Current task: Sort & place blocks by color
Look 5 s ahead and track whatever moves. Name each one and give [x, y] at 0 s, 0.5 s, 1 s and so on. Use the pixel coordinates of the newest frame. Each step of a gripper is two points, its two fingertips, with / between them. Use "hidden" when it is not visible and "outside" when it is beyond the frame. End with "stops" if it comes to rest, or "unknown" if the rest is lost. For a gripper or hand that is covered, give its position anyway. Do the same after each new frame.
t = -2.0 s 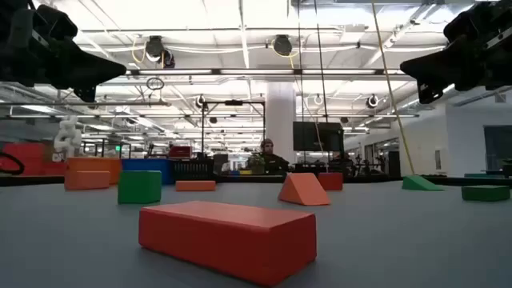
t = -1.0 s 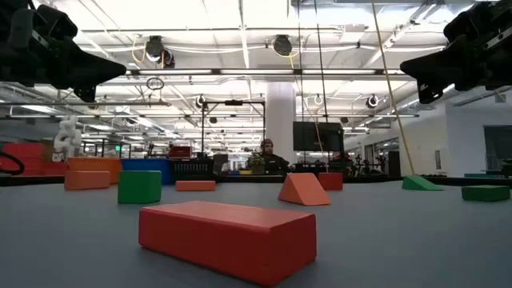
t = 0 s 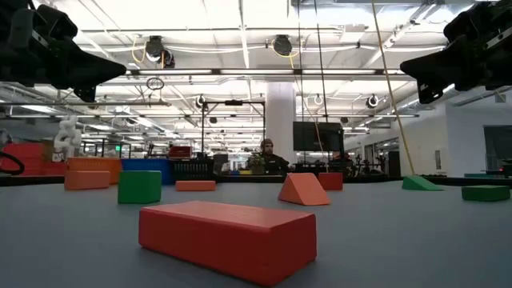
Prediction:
robot's left gripper: [125, 69]/[124, 69] [125, 69]/[124, 69] [125, 69]/[124, 69] [125, 69]/[124, 69] [125, 69]/[124, 69] [125, 69]/[124, 69] [125, 68]/[124, 68] [125, 56]/[125, 55] [127, 32]/[126, 30] [147, 62]/[150, 41] [194, 76]/[204, 65]
robot's right gripper: [404, 78]/[404, 78] [404, 78]/[404, 78] [404, 78]/[404, 78] [404, 78]/[404, 78] [404, 78]/[404, 78] [404, 78]/[404, 78] [402, 45]/[402, 45] [405, 26]/[405, 26] [402, 27]/[400, 29] [388, 27]/[383, 46] [335, 82]/[339, 89]

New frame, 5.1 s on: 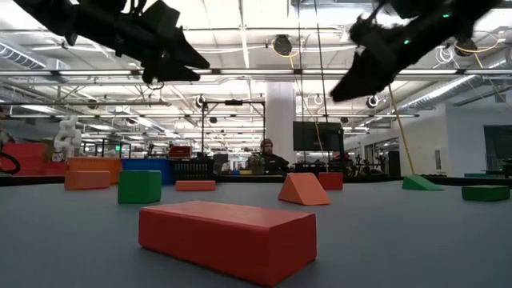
small red block: [330, 182] [330, 182] [331, 182] [308, 150] [270, 98] [252, 63] [250, 52] [250, 48] [249, 46] [240, 56] [217, 69]
robot's left gripper: [201, 77]/[210, 66] [204, 76]/[211, 66] [200, 85]/[207, 76] [199, 87]/[206, 78] [205, 74]/[210, 65] [219, 51]/[224, 55] [231, 46]/[240, 55] [245, 41]/[255, 47] [244, 45]/[256, 50] [241, 53]/[248, 56] [212, 67]/[220, 73]
robot's right gripper: [331, 98]/[334, 103] [332, 167]/[335, 163] [327, 183]/[330, 178] [328, 185]/[329, 181] [265, 112]/[269, 119] [246, 56]/[246, 75] [244, 40]/[244, 59] [243, 36]/[243, 56] [242, 37]/[243, 58] [242, 43]/[243, 65] [247, 62]/[248, 83]

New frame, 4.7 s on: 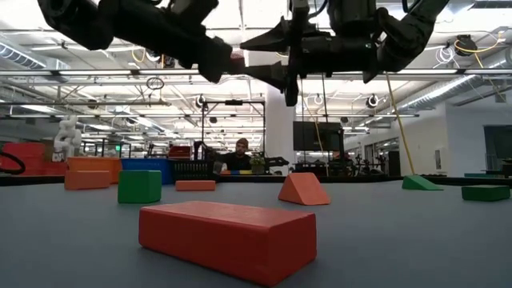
small red block: [234, 62] [206, 74] [176, 117] hidden hidden hidden hidden hidden hidden hidden hidden
orange rectangular block: [87, 180] [87, 180] [87, 180] [87, 180] [87, 180] [87, 180] [90, 179] [89, 178] [89, 178] [113, 166] [142, 137]
robot's left gripper: [231, 61]/[239, 65] [202, 73]/[210, 77] [173, 117]/[180, 119] [160, 142]/[169, 145] [152, 139]/[171, 142] [99, 140]/[117, 139] [73, 160]/[92, 165] [82, 175]/[103, 178] [73, 186]/[87, 189] [110, 173]/[118, 173] [140, 142]/[148, 141]
robot's right gripper: [242, 50]/[244, 71] [254, 66]/[253, 88] [267, 80]/[265, 99] [280, 56]/[276, 73] [300, 54]/[295, 70] [307, 65]/[303, 81] [308, 66]/[303, 83] [309, 67]/[303, 82] [309, 68]/[303, 82] [306, 61]/[300, 75] [306, 61]/[300, 75]

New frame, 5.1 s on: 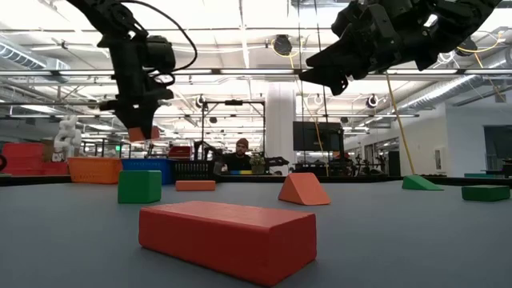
orange rectangular block: [144, 134] [122, 136] hidden hidden hidden hidden hidden hidden hidden hidden hidden
robot's left gripper: [139, 140]/[147, 139] [117, 141]/[126, 141] [116, 141]/[125, 142] [106, 147]/[123, 152] [97, 148]/[123, 149] [87, 131]/[103, 126] [155, 108]/[164, 86] [166, 108]/[156, 91] [157, 151]/[138, 152] [162, 174]/[144, 183] [162, 175]/[144, 183]
robot's right gripper: [306, 62]/[300, 76] [304, 67]/[300, 80] [304, 68]/[300, 80] [305, 70]/[301, 82] [305, 70]/[301, 82] [304, 66]/[300, 79] [304, 66]/[300, 79] [304, 68]/[300, 80] [305, 70]/[301, 84] [307, 76]/[304, 89] [307, 76]/[303, 88]

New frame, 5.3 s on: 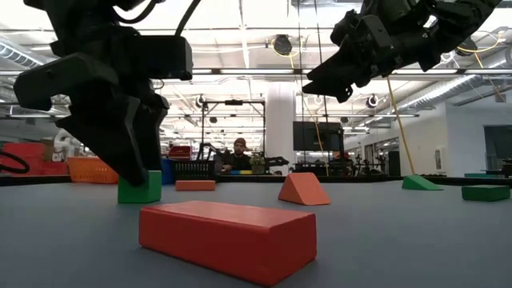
green cube: [139, 186] [137, 186] [163, 166] [211, 127] [209, 144] hidden hidden hidden hidden hidden hidden
robot's left gripper: [159, 176]/[140, 184] [147, 180]/[138, 184] [172, 158]/[167, 161] [221, 115]/[223, 117] [206, 144]/[209, 146] [199, 139]/[210, 143] [217, 87]/[228, 77] [251, 61]/[256, 45] [233, 98]/[237, 86] [237, 78]/[237, 63] [227, 63]/[224, 46]
robot's right gripper: [307, 76]/[303, 88] [307, 76]/[303, 88] [306, 74]/[303, 86] [307, 56]/[302, 70] [313, 52]/[308, 66] [315, 59]/[310, 71] [317, 90]/[318, 96] [329, 106]/[329, 114] [331, 119]/[336, 122] [316, 78]/[324, 86] [330, 99]/[332, 111]

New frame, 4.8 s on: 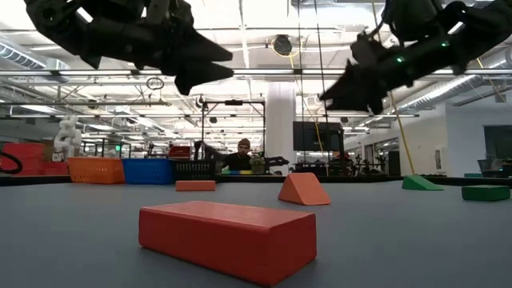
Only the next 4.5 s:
flat green block: [486, 193] [486, 193] [486, 193] [475, 192] [467, 192] [467, 192] [440, 178] [372, 144] [317, 113] [262, 81]
robot's left gripper: [233, 72]/[231, 56] [223, 55]/[219, 37] [221, 58]/[217, 40] [220, 63]/[215, 46] [219, 66]/[214, 51] [219, 67]/[214, 51] [218, 69]/[213, 54] [220, 64]/[217, 52] [229, 38]/[232, 22] [234, 50]/[237, 34]
robot's right gripper: [321, 99]/[326, 109] [376, 99]/[364, 115] [493, 123]/[459, 131] outside/[485, 176] [489, 179]/[455, 173] [480, 184]/[449, 178] [482, 192]/[467, 191] [334, 119]/[329, 122] [261, 103]/[261, 104] [252, 89]/[253, 91]

